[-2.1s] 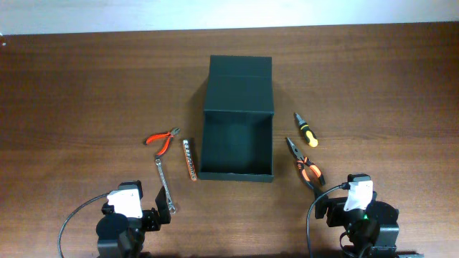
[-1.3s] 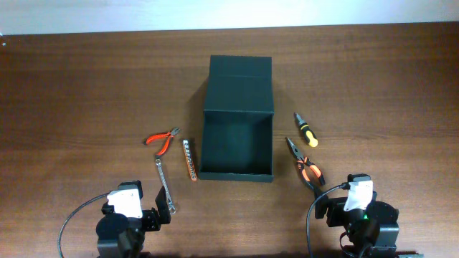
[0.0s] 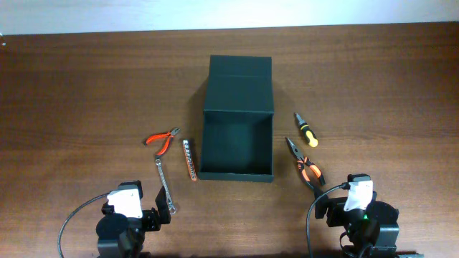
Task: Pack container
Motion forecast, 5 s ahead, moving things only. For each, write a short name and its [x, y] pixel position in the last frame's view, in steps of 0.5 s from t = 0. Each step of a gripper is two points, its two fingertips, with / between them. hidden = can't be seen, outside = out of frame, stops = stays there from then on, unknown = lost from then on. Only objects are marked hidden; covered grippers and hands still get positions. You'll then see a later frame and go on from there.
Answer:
yellow and black screwdriver: [307, 130] [307, 130] [307, 130] [307, 130] [307, 130] [307, 130] [308, 130] [309, 130] [312, 120] [295, 105] [259, 119]
robot's right gripper: [316, 188]/[350, 185] [316, 188]/[350, 185] [318, 180]/[352, 177] [327, 140]/[364, 138] [316, 106]/[349, 108] [305, 122]/[336, 123] [297, 136]/[327, 129] [304, 137]/[321, 133] [310, 132]/[317, 130] [301, 99]/[308, 97] [250, 124]/[255, 120]

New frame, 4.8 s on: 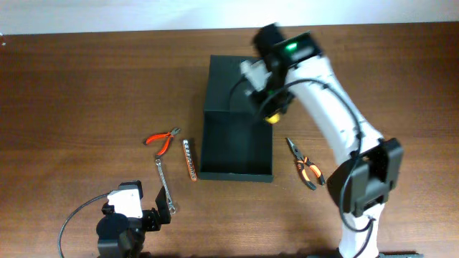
yellow and black screwdriver: [263, 108] [253, 135] [251, 141] [250, 144] stops
orange and black long-nose pliers: [306, 164] [306, 164] [306, 164] [306, 164] [306, 164] [306, 164] [306, 164] [306, 164] [306, 157] [308, 145] [309, 133]
robot's right gripper: [261, 115]/[266, 111] [252, 141]/[256, 136] [248, 146]/[256, 138] [237, 137]/[260, 115] [294, 124]/[331, 110] [308, 158]/[345, 153] [308, 169]/[343, 168] [311, 165]/[345, 161] [313, 177]/[338, 174] [319, 175]/[320, 175] [319, 159]/[319, 159]

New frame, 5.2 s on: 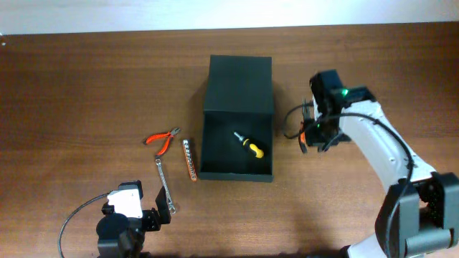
orange and black long-nose pliers: [310, 128] [276, 136] [242, 144] [228, 147] stops
robot's left gripper: [127, 193]/[164, 190] [127, 193]/[164, 190] [127, 193]/[164, 190] [127, 193]/[164, 190] [127, 193]/[164, 190] [127, 193]/[164, 190] [127, 193]/[164, 190] [129, 191]/[165, 188] [124, 139]/[164, 140] [140, 125]/[173, 122] [150, 145]/[181, 147]
robot's right gripper: [319, 141]/[320, 141] [276, 126]/[277, 125] [250, 122]/[256, 117] [256, 137]/[284, 115] [298, 151]/[335, 135] [315, 184]/[355, 169] stops

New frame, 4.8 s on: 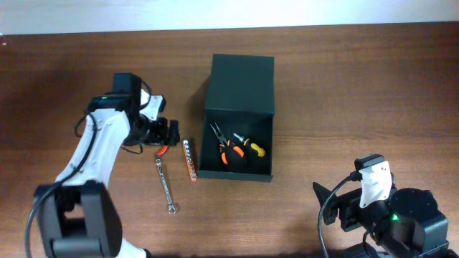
small red-handled cutters: [163, 140] [163, 140] [162, 140] [161, 140] [159, 139] [163, 133] [170, 123] [198, 123] [237, 137] [241, 147] [243, 150]
robot's left gripper: [148, 140]/[179, 140] [149, 142]/[180, 146] [148, 146]/[178, 150] [151, 146]/[176, 150] [161, 144]/[167, 145] [172, 135]/[175, 135] [170, 119]/[171, 119] [218, 118]/[219, 118] [248, 135]/[250, 136] [250, 150]/[255, 153] [238, 124]/[259, 133]

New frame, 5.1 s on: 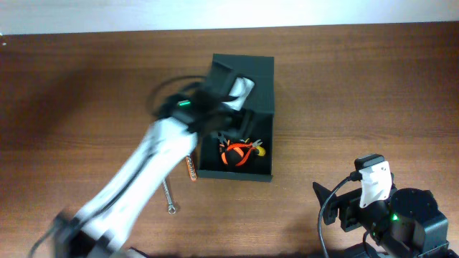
silver wrench: [165, 186] [165, 186] [165, 186] [165, 186] [165, 186] [165, 186] [163, 184] [162, 174] [172, 154] [201, 130] [229, 135]
robot's left gripper: [224, 113]/[249, 121] [159, 146]/[198, 144] [160, 169]/[193, 153] [155, 185]/[180, 160] [157, 193]/[184, 171] [156, 202]/[174, 187] [165, 192]/[168, 190] [167, 182]/[169, 180] [163, 162]/[164, 161] [202, 124]/[203, 124] [243, 133]/[245, 132]

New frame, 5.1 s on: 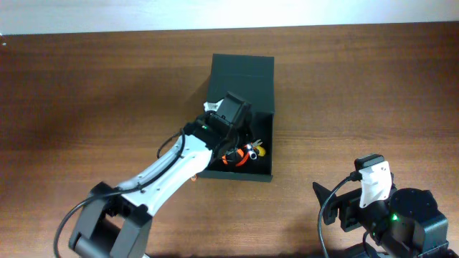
orange socket rail: [189, 160] [189, 160] [189, 160] [189, 160] [189, 160] [189, 160] [189, 160] [188, 161] [194, 155] [211, 142] [227, 129]
robot's left gripper: [243, 135]/[245, 135] [237, 146]/[244, 138] [228, 143]/[241, 132] [161, 164]/[182, 144] [166, 163]/[192, 143] [174, 164]/[197, 147] [177, 164]/[193, 151] [185, 160]/[189, 157] [179, 150]/[182, 147] [180, 132]/[184, 130] [227, 125]/[231, 122]

